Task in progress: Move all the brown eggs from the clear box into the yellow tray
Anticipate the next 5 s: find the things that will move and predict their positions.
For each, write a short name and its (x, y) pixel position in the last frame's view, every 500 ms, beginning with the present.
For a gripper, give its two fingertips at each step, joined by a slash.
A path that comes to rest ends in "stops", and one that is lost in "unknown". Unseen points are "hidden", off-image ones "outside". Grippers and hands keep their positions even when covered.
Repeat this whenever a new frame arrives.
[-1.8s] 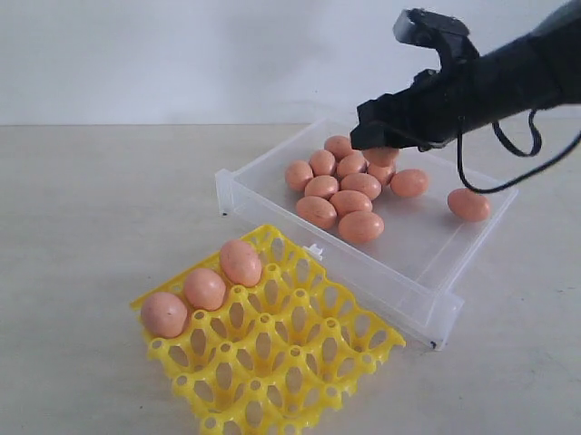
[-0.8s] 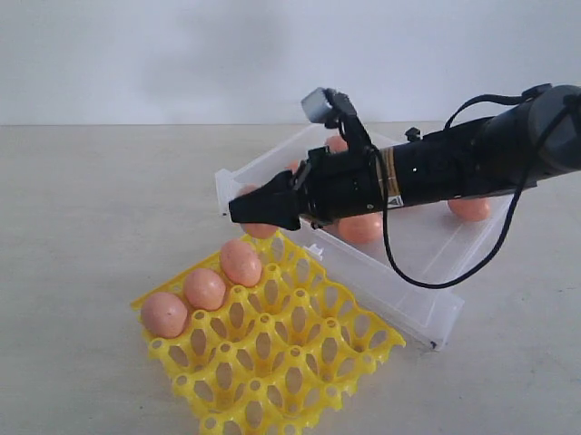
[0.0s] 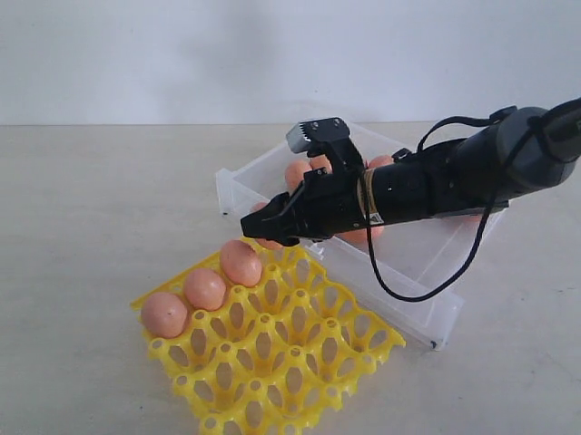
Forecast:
brown egg: (268, 226) (266, 230) (269, 239) (274, 245) stops
brown egg: (468, 205) hidden hidden (468, 205) (468, 205) (469, 207) (470, 209) (471, 212) (470, 217) (423, 185) (404, 144)
robot's right gripper: (247, 227)/(269, 218) (244, 229)/(266, 220) (235, 231)/(266, 217) (238, 222)/(269, 208) (440, 95)/(442, 94) (458, 180)/(460, 179) (447, 207)/(471, 187) (446, 216)/(469, 196) (448, 220)/(469, 204) (411, 185)/(437, 175) (360, 126)/(390, 127)

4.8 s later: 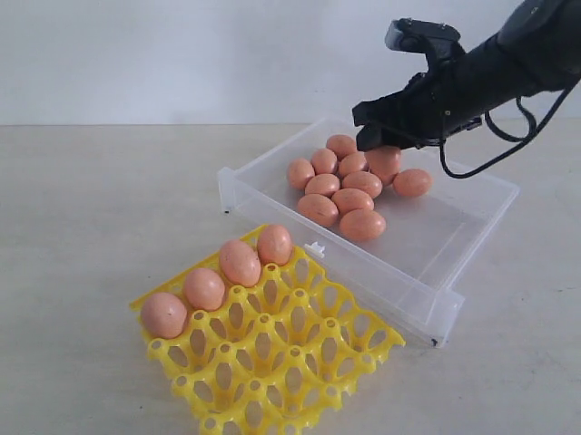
brown egg: (383, 157) (446, 117) (340, 56) (213, 165) (154, 318) (182, 334) (183, 335) (185, 342) (189, 346) stops
robot's right gripper: (358, 139)/(386, 139) (408, 115)/(444, 111) outside/(421, 3) (75, 175)/(110, 158) (137, 322)/(160, 294) (161, 338)/(182, 309) (161, 339)/(182, 311) (157, 346)/(178, 318) (133, 321)/(164, 286) (314, 114)/(356, 82) (389, 210)/(418, 184)

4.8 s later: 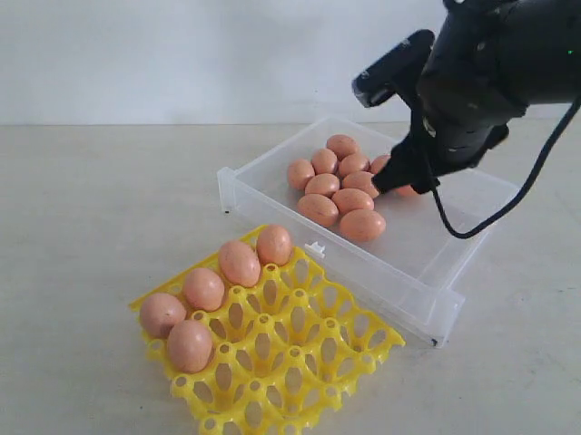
brown egg: (361, 226) (361, 226) (361, 226) (361, 226) (366, 194) (371, 156) hidden hidden (389, 91) (312, 185) (245, 264)
robot's right gripper: (423, 184)/(465, 157) (371, 193)/(377, 161) (356, 228)/(361, 189) (354, 252)/(358, 214) (347, 241)/(358, 217) (352, 168)/(371, 147) (315, 166)/(345, 161) (519, 102)/(561, 121) (406, 30)/(425, 48) (283, 197)/(299, 187) (226, 294)/(250, 267)

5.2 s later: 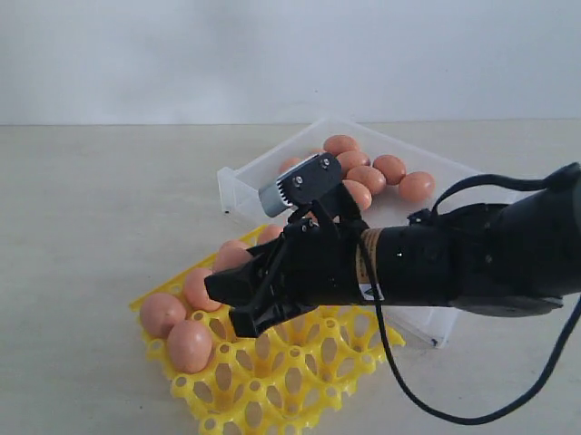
brown egg: (234, 275) (222, 273) (227, 299) (229, 316) stops
robot's right gripper: (212, 287)/(240, 265) (205, 266)/(234, 253) (203, 305)/(232, 290) (199, 304)/(235, 286) (194, 295)/(229, 278) (200, 185)/(234, 182) (380, 17)/(410, 19) (542, 179)/(542, 178) (382, 178)/(382, 178) (341, 166)/(364, 144) (339, 189)/(361, 168)

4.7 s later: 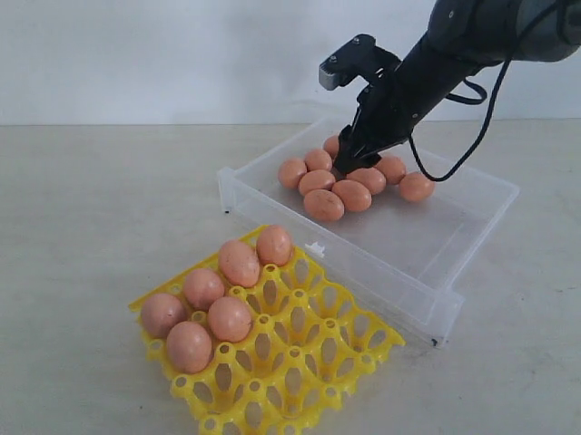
brown egg: (366, 180) (364, 180) (373, 187) (383, 198) (388, 204) (391, 197) (393, 192) (389, 193) (387, 196) (394, 146) (410, 85)
brown egg: (351, 196) (354, 196) (358, 205) (359, 215) (356, 219) (354, 216) stops
brown egg: (417, 187) (417, 187) (417, 187) (417, 187) (418, 188) (421, 188) (422, 188) (426, 188) stops
robot's right gripper: (340, 170)/(363, 147) (335, 188)/(358, 167) (334, 182)/(359, 162) (344, 197)/(359, 191) (352, 165)/(352, 164) (363, 197)/(379, 176) (369, 170)/(402, 155) (369, 198)/(401, 184) (373, 207)/(397, 196) (375, 165)/(401, 154) (390, 80)/(422, 70)

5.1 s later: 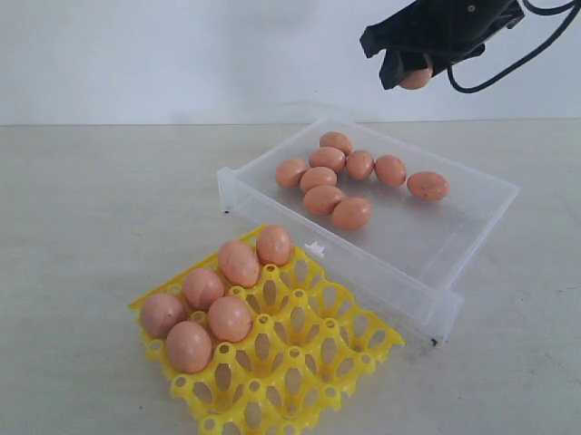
brown egg: (414, 73) (411, 71) (493, 47) (372, 91) (261, 204) (242, 255) (245, 265) (257, 272) hidden hidden (267, 295)
robot's right gripper: (384, 81)/(417, 73) (349, 51)/(383, 53) (477, 28)/(519, 35) outside/(361, 7) (242, 223)/(262, 214) (222, 260)/(250, 238) (219, 278)/(245, 255) (242, 289)/(267, 267) (234, 289)/(265, 262) (225, 228)/(261, 203) (335, 130)/(376, 123)

